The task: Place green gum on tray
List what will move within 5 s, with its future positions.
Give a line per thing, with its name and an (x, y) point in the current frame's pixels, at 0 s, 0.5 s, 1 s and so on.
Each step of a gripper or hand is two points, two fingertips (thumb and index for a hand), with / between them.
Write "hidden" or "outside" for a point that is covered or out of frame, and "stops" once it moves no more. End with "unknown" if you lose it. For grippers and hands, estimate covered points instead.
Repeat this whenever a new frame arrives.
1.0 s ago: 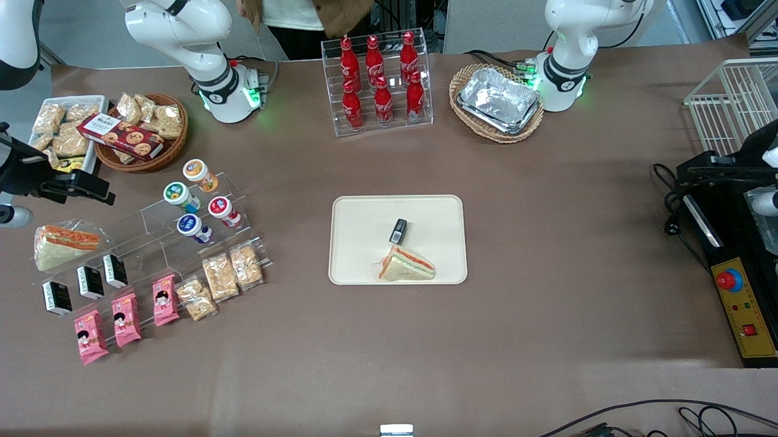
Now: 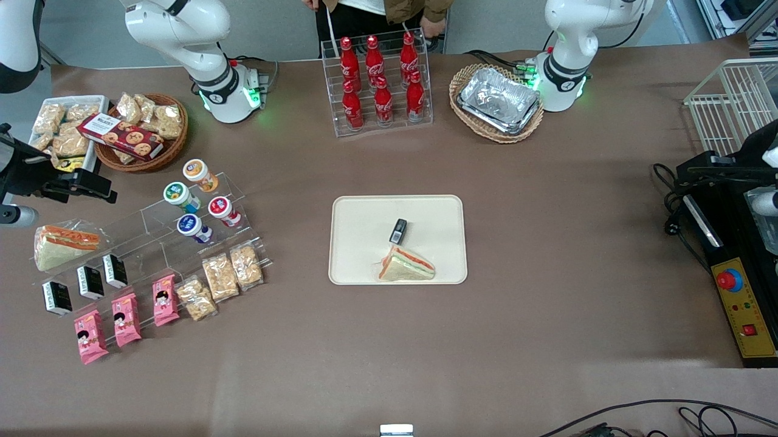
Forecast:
green-capped gum bottle: (181, 197) (181, 197) (181, 197) (181, 197) (181, 197) (181, 197) (181, 197) (181, 197) (181, 197) (175, 197) (156, 197)
human hand on the right: (424, 30)/(429, 38) (410, 21)/(415, 29) (400, 17)/(405, 26) outside outside outside outside outside outside outside outside
gripper: (72, 199)/(115, 198) (67, 194)/(110, 194) (68, 193)/(111, 193) (70, 185)/(113, 185) (105, 174)/(143, 173) (135, 185)/(170, 185) (150, 197)/(184, 197) (164, 198)/(197, 197) (168, 197)/(196, 197) (166, 199)/(186, 198) (143, 197)/(165, 194)

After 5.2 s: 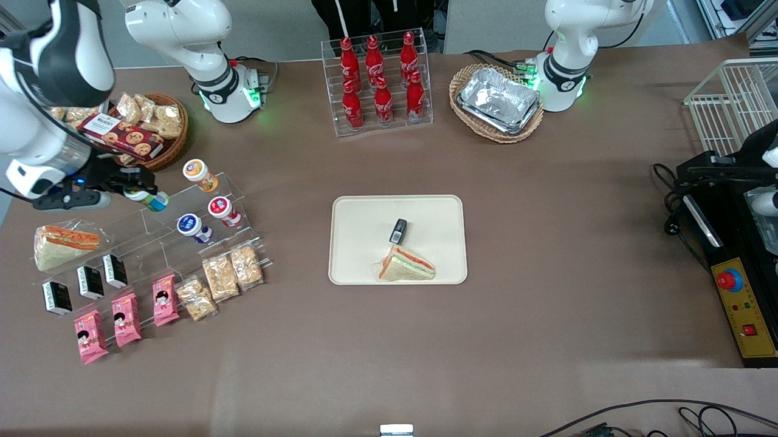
green-capped gum bottle: (148, 197) (168, 187) (188, 177) (261, 188) (322, 203) (345, 217) stops
human hand on the left: outside outside outside outside outside outside outside (320, 19)/(315, 25) (316, 11)/(310, 17) (276, 23)/(269, 33) (252, 31)/(249, 41)
human hand on the right: outside outside outside outside outside outside outside (418, 7)/(423, 13) (422, 22)/(427, 29) (375, 11)/(380, 19) (353, 17)/(359, 25)
gripper: (133, 194)/(156, 192) (99, 183)/(125, 180) (149, 169)/(175, 168) (257, 176)/(282, 178) (310, 200)/(331, 204) (336, 209)/(355, 213) (343, 215)/(361, 218) (338, 215)/(367, 220) (284, 220)/(318, 225) (197, 216)/(234, 220) (118, 209)/(156, 210)

